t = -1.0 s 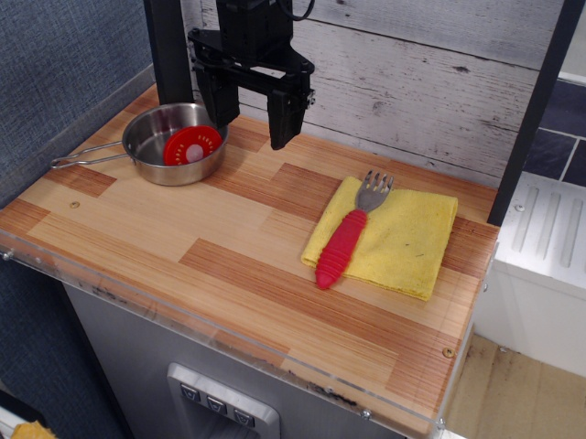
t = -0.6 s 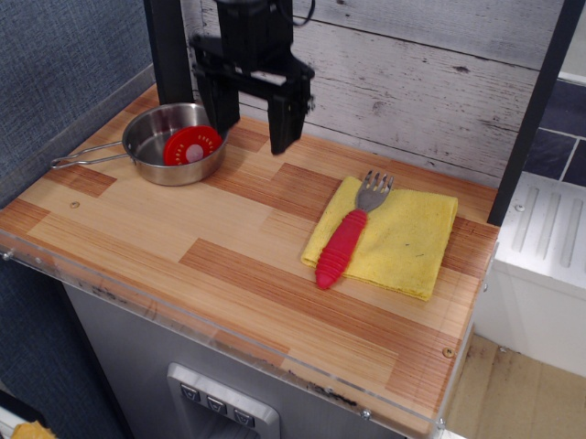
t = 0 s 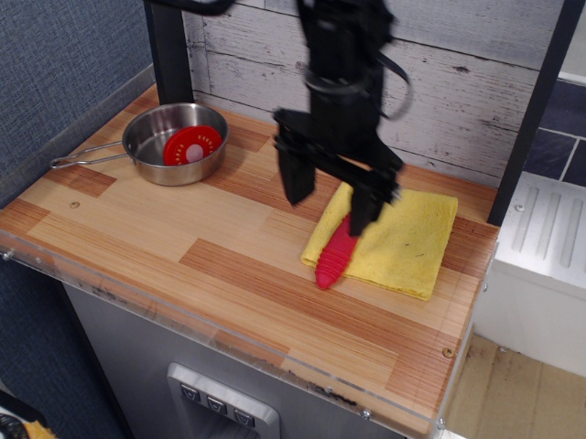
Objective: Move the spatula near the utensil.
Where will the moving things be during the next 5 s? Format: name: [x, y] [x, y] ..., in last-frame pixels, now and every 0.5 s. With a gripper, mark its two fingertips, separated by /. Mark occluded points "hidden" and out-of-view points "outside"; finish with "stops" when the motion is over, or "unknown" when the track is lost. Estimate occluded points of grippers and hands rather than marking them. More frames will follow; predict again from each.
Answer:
fork with red handle: [353, 229] [353, 229] [353, 229] [353, 229] [353, 229] [353, 229] [353, 229] [353, 227] [354, 222] [302, 179] [282, 178]
black robot gripper: [296, 203]/[358, 234] [310, 219]/[374, 247] [302, 220]/[368, 241] [317, 220]/[380, 240] [328, 224]/[386, 244] [331, 226]/[378, 243] [334, 228]/[370, 241] [338, 228]/[367, 240] [342, 223]/[368, 235] [290, 178]/[316, 189] [271, 177]/[295, 187]

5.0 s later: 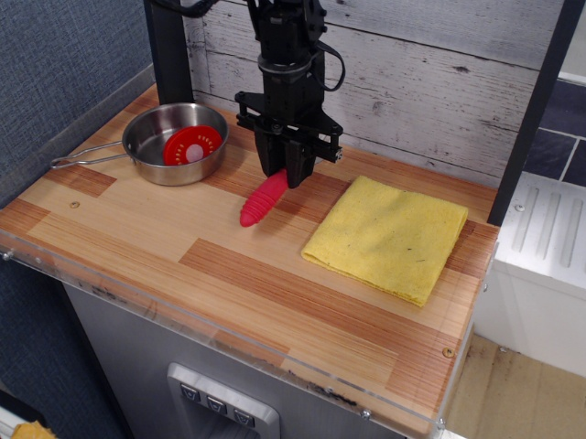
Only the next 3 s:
fork with red handle: [282, 178] [272, 176] [255, 184] stops
black robot gripper: [271, 177]/[295, 187] [260, 174]/[284, 185] [244, 181]/[267, 193] [235, 180]/[267, 194] [223, 156]/[277, 182] [236, 161]/[293, 187] [244, 172]/[301, 199]

